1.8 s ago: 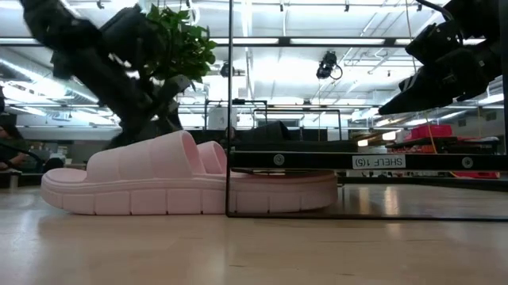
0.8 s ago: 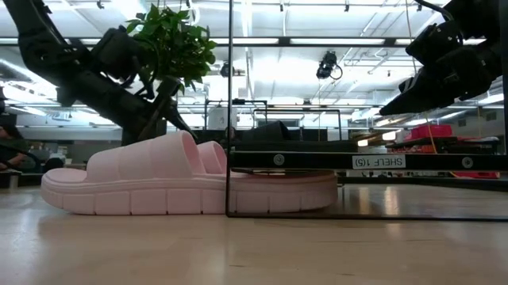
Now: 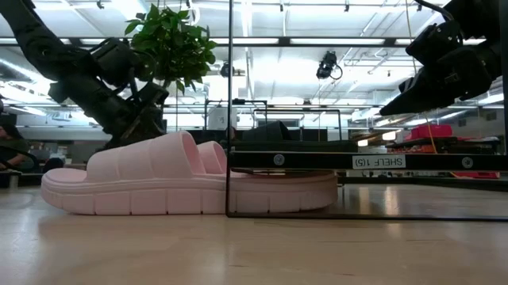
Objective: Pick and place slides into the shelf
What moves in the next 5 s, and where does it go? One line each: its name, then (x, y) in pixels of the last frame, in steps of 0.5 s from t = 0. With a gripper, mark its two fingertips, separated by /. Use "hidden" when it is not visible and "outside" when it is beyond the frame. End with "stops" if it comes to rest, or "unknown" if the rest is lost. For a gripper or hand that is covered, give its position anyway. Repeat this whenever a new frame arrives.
black slide sandal: hidden hidden hidden hidden hidden hidden hidden hidden hidden (140, 130) (166, 84)
robot's left gripper: (157, 167)/(173, 148) (142, 178)/(161, 162) (150, 183)/(169, 166) (169, 188)/(187, 169) (172, 186)/(177, 181) (168, 189)/(171, 185) (157, 178)/(161, 175) (130, 165)/(134, 162) (112, 117)/(116, 114) (98, 103)/(102, 100) (116, 72)/(120, 69)

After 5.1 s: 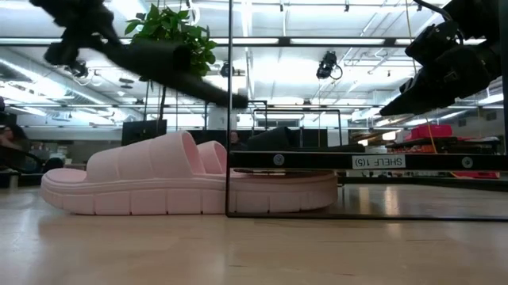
black slide sandal: (172, 73) (226, 79) (261, 105) (274, 114) (287, 123) (297, 131) (300, 136) (296, 137) (293, 139) (292, 139) (289, 140)
robot's left gripper: (125, 61)/(128, 56) (172, 86)/(175, 81) (199, 110)/(202, 105) (215, 130)/(218, 125) (228, 146)/(232, 141) (239, 136)/(242, 131) (236, 141)/(239, 136) (233, 145)/(237, 140) (231, 149)/(239, 136) (221, 160)/(235, 143) (219, 162)/(234, 143)

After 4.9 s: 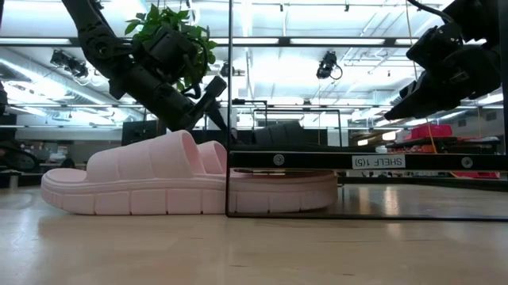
black slide sandal: (291, 140) (282, 140) (273, 140) (274, 140) (281, 139) (287, 139) (287, 140) (287, 140) (284, 140) stops
robot's left gripper: (220, 162)/(236, 142) (197, 175)/(214, 157) (193, 155)/(207, 136) (199, 148)/(211, 130) (216, 159)/(229, 142) (225, 152)/(236, 135) (220, 157)/(234, 138) (212, 166)/(228, 147) (200, 161)/(215, 147) (212, 150)/(225, 134) (218, 158)/(232, 141)

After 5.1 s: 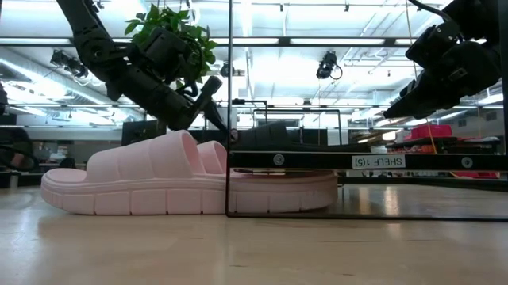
robot's left gripper: (220, 157)/(234, 138) (213, 164)/(231, 142) (208, 167)/(227, 145) (178, 147)/(192, 122) (142, 156)/(156, 126) (110, 179)/(128, 147) (116, 178)/(135, 147) (126, 181)/(147, 151) (138, 188)/(159, 157) (116, 202)/(141, 170) (128, 199)/(151, 171)

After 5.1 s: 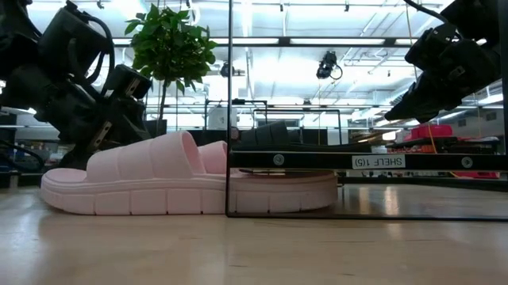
pink slide sandal: (227, 177) (235, 176) (235, 176) (189, 177) (144, 174) (161, 149) (169, 116) (203, 63) (248, 79) (276, 118) (301, 128)
pink slide sandal: (187, 180) (187, 180) (185, 180) (160, 183) stops
robot's left gripper: (129, 199)/(151, 171) (134, 193)/(142, 184) (126, 195)/(129, 191) (85, 199)/(89, 196) (46, 169)/(50, 167) (86, 122)/(89, 120) (79, 87)/(81, 84) (135, 60)/(136, 57) (165, 81)/(167, 77) (189, 104)/(191, 100) (213, 132)/(215, 128)

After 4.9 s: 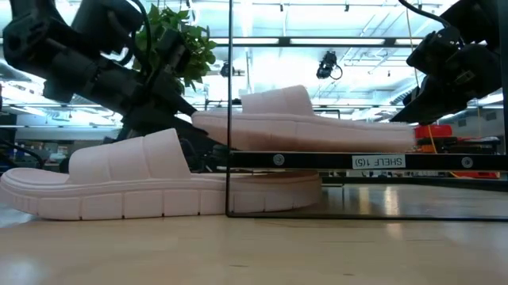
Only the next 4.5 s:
pink slide sandal: (300, 126) (305, 135) (301, 138) stops
black metal shelf: (368, 106) (368, 106) (359, 107) stops
robot's left gripper: (207, 128)/(209, 124) (221, 138)/(223, 135) (223, 140)/(224, 136) (219, 147)/(224, 136) (206, 165)/(219, 140) (205, 167)/(221, 138) (176, 166)/(191, 138) (94, 188)/(117, 160) outside/(18, 175) (32, 190)/(58, 158)

